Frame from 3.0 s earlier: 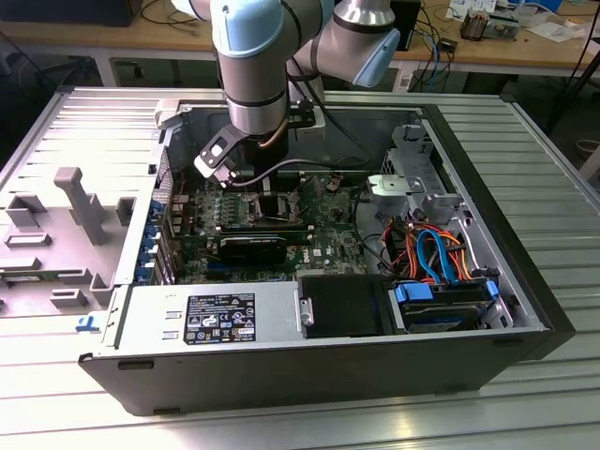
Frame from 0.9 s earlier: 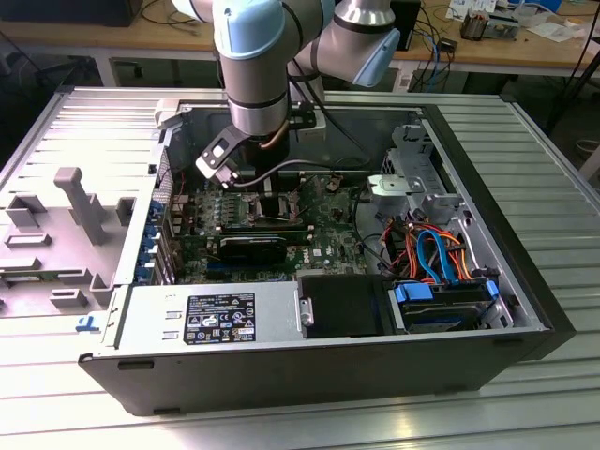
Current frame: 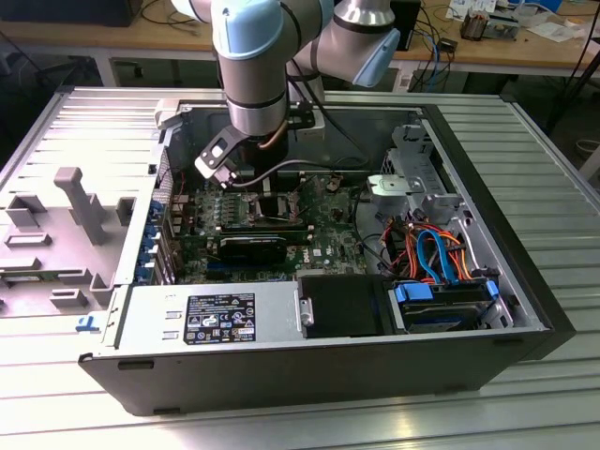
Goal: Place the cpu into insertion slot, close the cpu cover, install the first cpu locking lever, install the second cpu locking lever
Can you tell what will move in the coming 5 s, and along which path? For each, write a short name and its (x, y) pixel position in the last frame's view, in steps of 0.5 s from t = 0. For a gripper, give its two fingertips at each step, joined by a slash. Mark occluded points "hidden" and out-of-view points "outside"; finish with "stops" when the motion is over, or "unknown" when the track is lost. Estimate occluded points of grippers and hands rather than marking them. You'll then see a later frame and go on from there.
gripper: (271, 218)/(270, 199) (271, 219)/(270, 197) (271, 218)/(269, 196) (271, 214)/(270, 192) (271, 212)/(269, 189) (271, 208)/(270, 192) (271, 208)/(270, 202) (272, 209)/(271, 209) (271, 210)/(271, 210) (272, 205)/(272, 205) (272, 203)/(272, 203)

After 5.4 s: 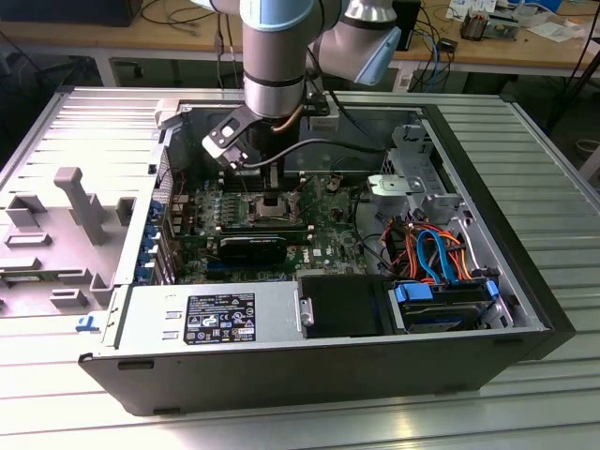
gripper: (271, 204)/(271, 204) (271, 201)/(271, 201) (271, 196)/(271, 196) (272, 192)/(271, 192) (272, 190)/(272, 189) (272, 186)/(272, 186) (272, 182)/(272, 182) (272, 181)/(272, 181) (272, 181)/(272, 181) (273, 181)/(273, 181) (277, 181)/(277, 181)

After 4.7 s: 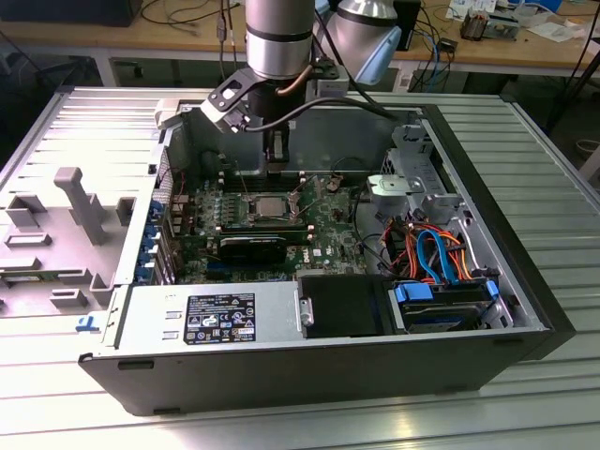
gripper: (274, 181)/(274, 181) (278, 181)/(278, 181) (281, 181)/(281, 181) (284, 181)/(284, 181) (286, 181)/(286, 181) (288, 181)/(288, 181) (290, 181)/(290, 181) (293, 181)/(293, 181) (296, 181)/(296, 181) (298, 181)/(298, 181) (301, 181)/(301, 181)

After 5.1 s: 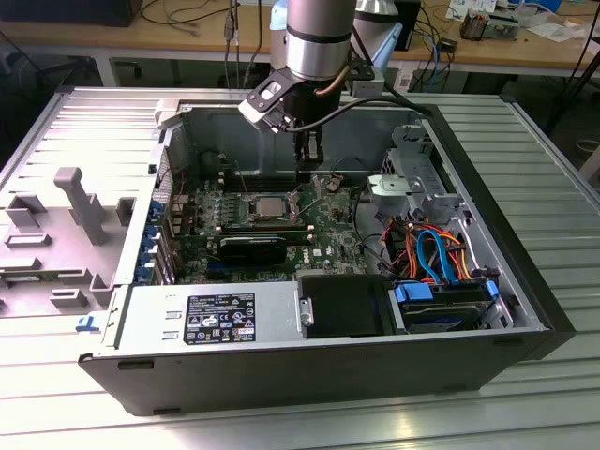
gripper: (302, 181)/(302, 181) (304, 181)/(304, 181) (314, 181)/(314, 180) (318, 181)/(318, 181) (320, 181)/(320, 181) (323, 181)/(323, 181) (323, 179)/(323, 179) (323, 179)/(323, 179) (324, 179)/(324, 179) (327, 180)/(327, 180) (330, 182)/(330, 182)

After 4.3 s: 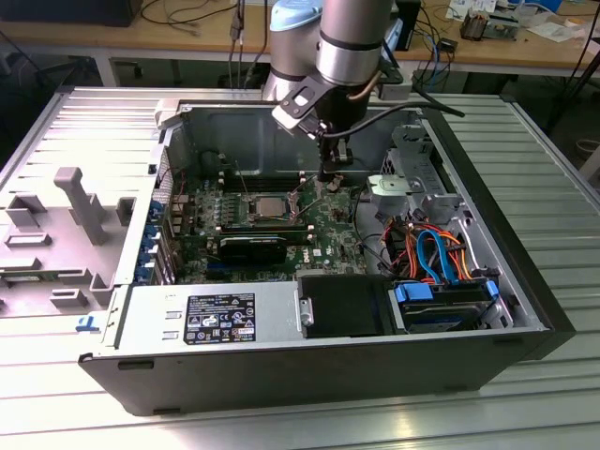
gripper: (326, 180)/(326, 180) (329, 181)/(328, 181) (332, 183)/(332, 183) (333, 186)/(333, 185) (332, 187)/(332, 186) (329, 186)/(329, 185) (324, 185)/(324, 185) (319, 185)/(319, 185) (313, 185)/(313, 185) (310, 185)/(310, 185) (308, 185)/(308, 185)

